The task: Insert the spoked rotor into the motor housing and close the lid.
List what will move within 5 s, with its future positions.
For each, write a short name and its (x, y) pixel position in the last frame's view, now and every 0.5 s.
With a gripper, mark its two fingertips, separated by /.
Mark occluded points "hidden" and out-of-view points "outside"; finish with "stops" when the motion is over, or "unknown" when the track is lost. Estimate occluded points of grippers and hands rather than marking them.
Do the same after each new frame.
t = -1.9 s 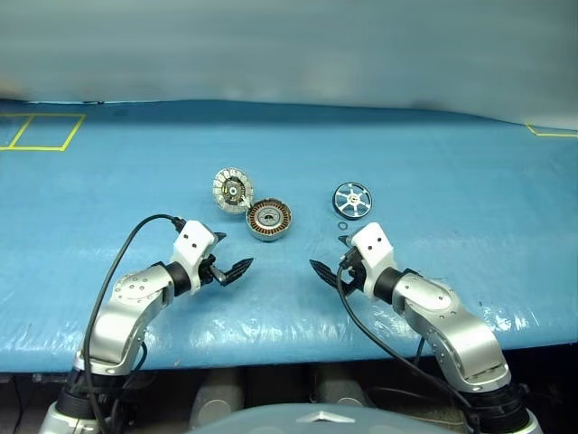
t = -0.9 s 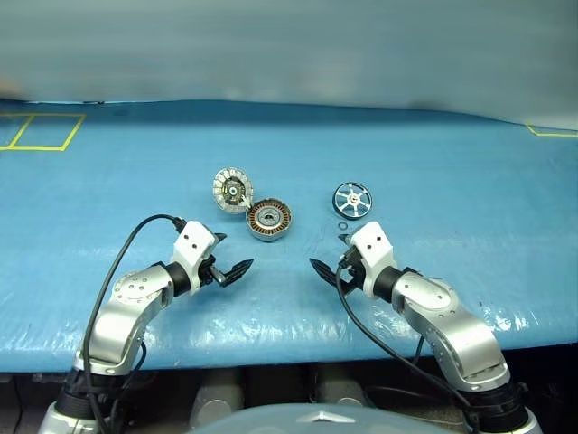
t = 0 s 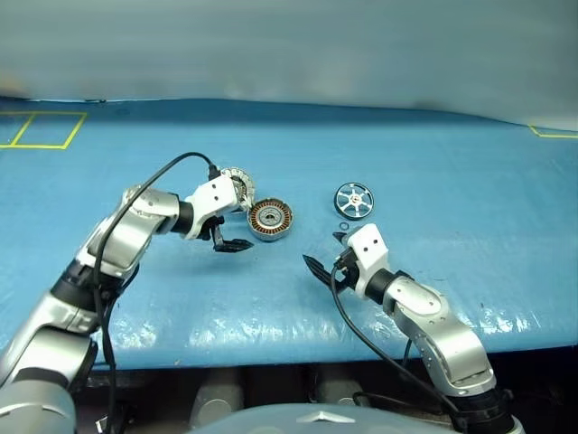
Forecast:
motor housing with copper coils: (269, 220) (269, 220) (269, 220) (269, 220) (269, 220) (269, 218) (260, 237) (256, 249) stops
round silver motor lid: (233, 191) (233, 191) (233, 191) (233, 191) (233, 191) (234, 190) (236, 200) (244, 204) (254, 200) stops
left gripper: (242, 208)/(254, 245) (257, 205)/(258, 241) (265, 207)/(260, 242) (273, 208)/(265, 245) (271, 220)/(266, 236) (268, 220)/(263, 235) (252, 237)/(245, 253) (244, 248)/(233, 260) (244, 249)/(232, 256) (253, 241)/(227, 250) (261, 218)/(228, 246)
right gripper: (303, 255)/(332, 233) (306, 257)/(339, 239) (310, 259)/(343, 242) (312, 258)/(346, 242) (312, 257)/(347, 242) (313, 257)/(348, 243) (311, 256)/(345, 242) stops

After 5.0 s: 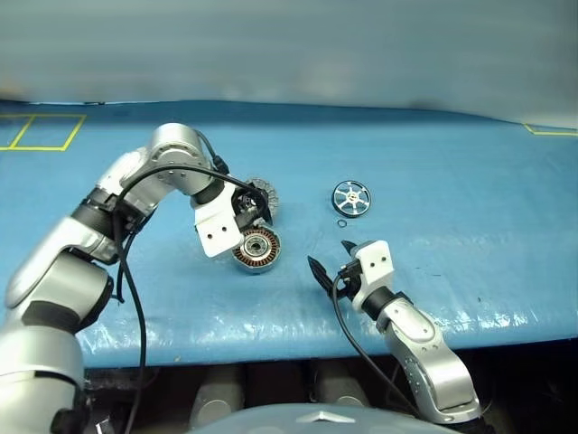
small dark ring washer: (341, 223) (341, 223) hidden hidden (322, 243) (280, 245) (250, 247) (248, 248) (249, 248) (249, 248) hidden
left gripper: (261, 218)/(228, 246) (252, 209)/(266, 256) (249, 232)/(273, 266) (246, 250)/(278, 276) (233, 247)/(267, 274) (221, 250)/(255, 274) (217, 258)/(249, 281) (219, 261)/(249, 284) (222, 260)/(253, 284) (224, 259)/(256, 281) (226, 259)/(257, 281)
right gripper: (307, 256)/(341, 241) (322, 235)/(349, 237) (328, 228)/(349, 228) (335, 222)/(342, 222) (325, 239)/(329, 236) (280, 247)/(283, 244) (250, 249)/(253, 246) (248, 250)/(251, 247) (244, 252)/(253, 244) (238, 235)/(248, 228) (243, 250)/(253, 241)

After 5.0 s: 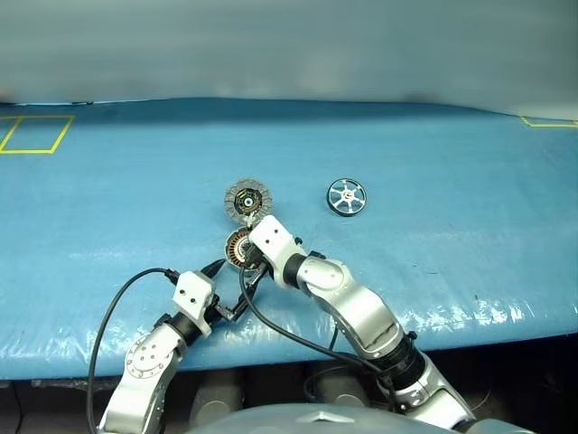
spoked rotor: (347, 197) (347, 197) (347, 197) (347, 197) (347, 197) (347, 197) (347, 197) (347, 197) (345, 194) (338, 193) (278, 212)
left gripper: (226, 259)/(257, 281) (236, 268)/(243, 275) (236, 272)/(241, 276) (236, 275)/(240, 277) stops
right gripper: (243, 250)/(253, 241) (245, 250)/(255, 241) (247, 249)/(256, 241) (247, 247)/(256, 239) (265, 229)/(274, 223) (328, 195)/(338, 191) (343, 187)/(355, 184) (341, 191)/(349, 189) (341, 191)/(346, 188) (334, 192)/(338, 188) (277, 221)/(279, 217)

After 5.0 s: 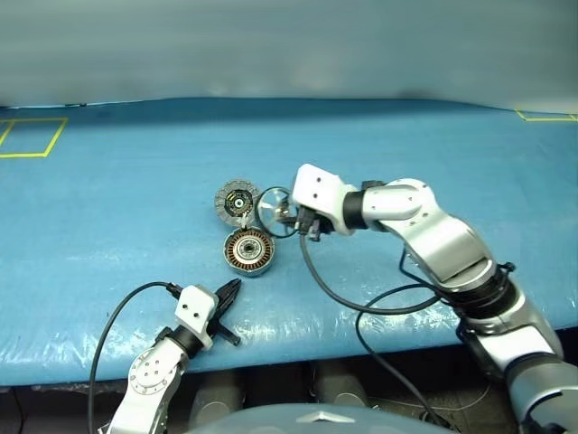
round silver motor lid: (242, 203) (242, 203) (242, 203) (242, 203) (242, 203) (240, 204) (237, 207) (235, 209) (242, 219) (252, 241) (256, 249)
spoked rotor: (278, 212) (252, 241) (253, 242) (252, 245) (250, 248) (250, 250) (250, 252) (250, 254) (253, 253) hidden hidden
right gripper: (277, 221)/(279, 217) (250, 247)/(252, 243) (249, 248)/(251, 244) (248, 247)/(249, 244) (246, 247)/(248, 243) (242, 225)/(244, 222) (236, 210)/(239, 207) (231, 195)/(234, 193) (236, 207)/(238, 204) (251, 237)/(252, 234) (248, 231)/(249, 227)

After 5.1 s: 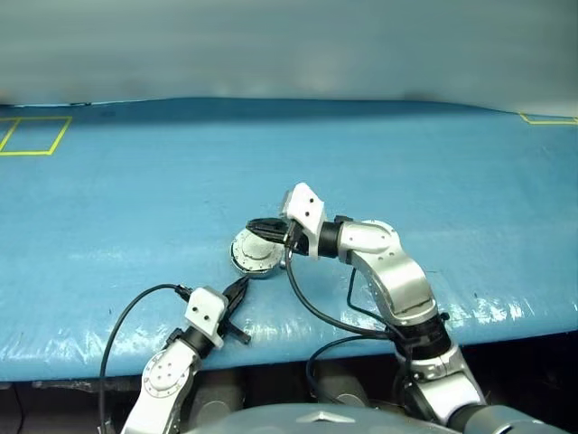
left gripper: (246, 276)/(249, 278) (241, 270)/(245, 272) (238, 272)/(241, 274) (237, 272)/(240, 274) (237, 274)/(240, 276) (237, 275)/(240, 277) (226, 265)/(229, 267) (198, 240)/(201, 242) (230, 228)/(232, 231) (241, 233)/(243, 236) (243, 234)/(244, 237)
right gripper: (246, 227)/(247, 223) (259, 255)/(275, 219) (250, 266)/(259, 229) (247, 259)/(257, 229) (246, 257)/(257, 230) (245, 258)/(257, 230) (245, 259)/(255, 231) (245, 259)/(255, 231) (243, 259)/(253, 231) (244, 259)/(254, 230) (256, 256)/(271, 230)

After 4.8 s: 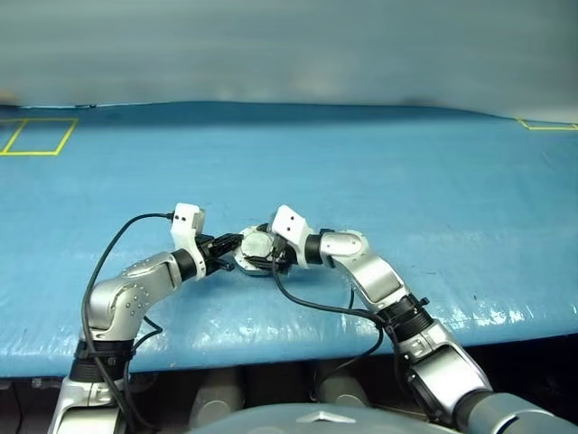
motor housing with copper coils: (258, 252) (260, 252) (260, 252) (259, 252) (257, 251) (256, 252) (256, 252) (258, 232) (262, 209) (259, 192) (234, 205)
round silver motor lid: (259, 248) (261, 247) (261, 247) (259, 246) (256, 245) (255, 247) (255, 248) (258, 228) (261, 204) (258, 186) (232, 201)
left gripper: (242, 234)/(244, 237) (243, 235)/(245, 238) (243, 235)/(245, 239) (242, 236)/(243, 239) (240, 236)/(241, 240) (240, 236)/(241, 240) (239, 236)/(240, 240) (231, 231)/(232, 235) (221, 225)/(222, 228) (215, 216)/(217, 220) (216, 215)/(225, 233)
right gripper: (245, 259)/(256, 229) (274, 251)/(293, 232) (282, 247)/(300, 238) (278, 244)/(287, 246) (270, 244)/(275, 252) (263, 253)/(268, 261) (256, 261)/(261, 269) (258, 242)/(263, 251) (260, 219)/(265, 228) (257, 203)/(263, 213) (234, 220)/(241, 230)

